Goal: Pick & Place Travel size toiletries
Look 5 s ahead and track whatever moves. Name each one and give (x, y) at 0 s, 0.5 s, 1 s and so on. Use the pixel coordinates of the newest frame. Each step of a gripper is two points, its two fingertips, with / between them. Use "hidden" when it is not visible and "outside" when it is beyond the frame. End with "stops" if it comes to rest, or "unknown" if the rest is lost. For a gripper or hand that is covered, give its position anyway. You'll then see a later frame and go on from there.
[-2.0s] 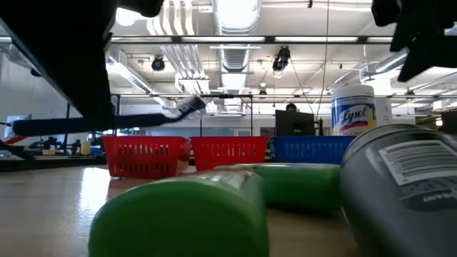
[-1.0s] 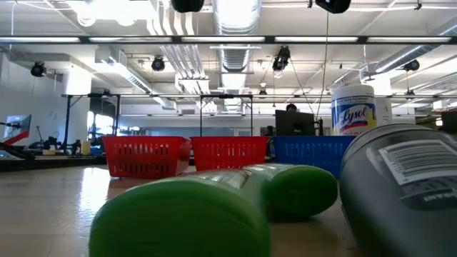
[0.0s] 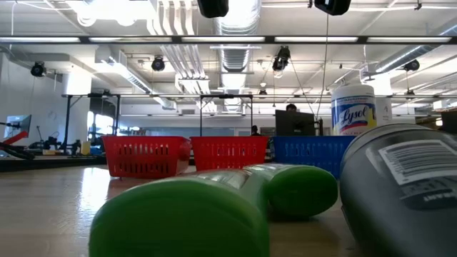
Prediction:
blue toothbrush: hidden hidden (348, 81) (366, 107) hidden hidden hidden hidden hidden hidden hidden
robot's left gripper: outside outside (213, 30)/(227, 2) (191, 55)/(201, 35) (192, 67)/(200, 49) (197, 71)/(206, 55) (195, 74)/(204, 58) (192, 73)/(204, 52) (185, 74)/(200, 48) (206, 52)/(221, 12) (194, 52)/outside
robot's right gripper: outside outside (335, 85)/(336, 86) (363, 126)/(365, 127) (374, 133)/(387, 137) (348, 107)/(372, 118) (337, 82)/(360, 99) (359, 96)/(377, 111) (380, 88)/(394, 106) (432, 71)/(439, 100) (452, 61)/(455, 97)

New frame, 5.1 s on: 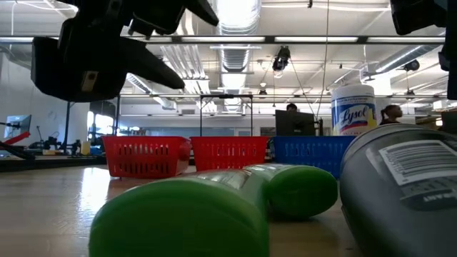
green bottle: (181, 218) (181, 218) (181, 218) (160, 213) (110, 203) (142, 156) (229, 85) hidden hidden hidden hidden
robot's left gripper: (186, 73)/(216, 13) (151, 102)/(194, 54) (154, 134)/(217, 96) (172, 181)/(259, 146) (70, 212)/(124, 214) (94, 193)/(117, 197) (219, 80)/(238, 71) (219, 136)/(237, 129) (216, 134)/(244, 122) (209, 97)/(247, 71) (164, 108)/(214, 74)
robot's right gripper: (451, 61)/(455, 97) outside outside outside outside outside (424, 45)/(437, 83) (421, 49)/(438, 85) (423, 55)/(440, 88) (425, 56)/(441, 88) outside

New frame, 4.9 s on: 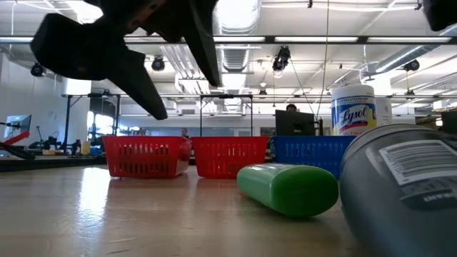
robot's left gripper: (168, 110)/(217, 77) (158, 106)/(207, 69) (167, 99)/(215, 60) (168, 99)/(216, 60) (164, 99)/(208, 67) (150, 74)/(183, 55) (156, 73)/(184, 57) (157, 78)/(184, 61) (150, 80)/(178, 61) (152, 79)/(174, 60) (147, 80)/(162, 61)
robot's right gripper: outside outside outside outside outside (312, 69)/(319, 80) (290, 119)/(304, 129) (411, 72)/(409, 96) outside outside outside

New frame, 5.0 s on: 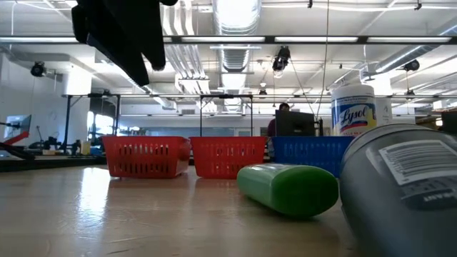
toothpaste tube: hidden (319, 95) (320, 104) (320, 119) (321, 135) (321, 141) (321, 141) (322, 141) (323, 141) (323, 141) hidden
robot's left gripper: (147, 80)/(162, 61) (148, 79)/(163, 62) (151, 77)/(168, 60) (159, 70)/(169, 49) (164, 72)/(175, 50) (165, 71)/(176, 48) (167, 72)/(178, 51) (163, 81)/(174, 62) (163, 82)/(174, 64) (165, 82)/(176, 63) (166, 81)/(178, 62)
robot's right gripper: outside (371, 69)/(387, 81) (314, 114)/(335, 125) (323, 95)/(350, 112) (318, 108)/(331, 116) (331, 116)/(328, 118) (326, 134)/(319, 133) (329, 140)/(325, 140) (317, 109)/(318, 109) (334, 118)/(329, 119) (335, 148)/(323, 146)

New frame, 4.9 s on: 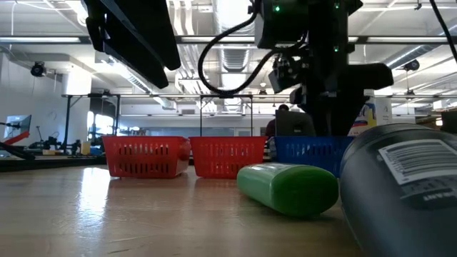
green bottle: (288, 190) (288, 190) (288, 190) (288, 190) (288, 190) (288, 190) (286, 188) (270, 183) (226, 185) (199, 186) hidden
robot's left gripper: (166, 81)/(178, 62) (166, 81)/(178, 63) (166, 81)/(178, 63) (167, 81)/(179, 62) (164, 81)/(171, 61) (181, 85)/(218, 47) (251, 128)/(303, 91) (228, 158)/(293, 142) (196, 195)/(264, 187) (220, 128)/(249, 121) (225, 107)/(239, 105)
robot's right gripper: (335, 146)/(323, 144) (330, 149)/(324, 148) (323, 123)/(323, 123) (297, 130)/(313, 132) (326, 106)/(346, 111) (418, 88)/(424, 85) (435, 85)/(438, 87) (441, 91)/(444, 93) (433, 87)/(437, 91) (431, 88)/(436, 91) (429, 86)/(438, 90)

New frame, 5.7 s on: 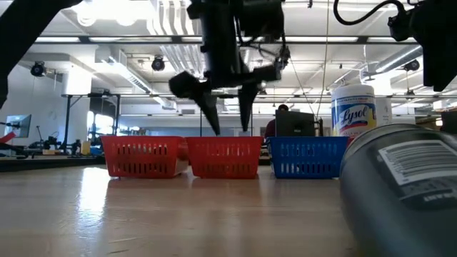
green bottle: hidden hidden hidden hidden (344, 178) (343, 178) (340, 163) (330, 98) hidden hidden hidden
robot's left gripper: (214, 132)/(239, 130) (275, 95)/(311, 72) (344, 147)/(410, 115) (274, 181)/(326, 179) (334, 114)/(370, 112) (340, 161)/(352, 167) (328, 183)/(337, 188) (288, 84)/(310, 75) (234, 122)/(251, 119) (223, 136)/(244, 133) (268, 76)/(298, 53)
robot's right gripper: (429, 86)/(440, 91) (431, 86)/(439, 91) (435, 86)/(440, 91) (437, 86)/(441, 91) (437, 86)/(441, 91) (436, 86)/(441, 91) (435, 86)/(443, 91) (435, 87)/(443, 91) (430, 87)/(439, 91) (434, 87)/(439, 91) (452, 85)/(444, 92)

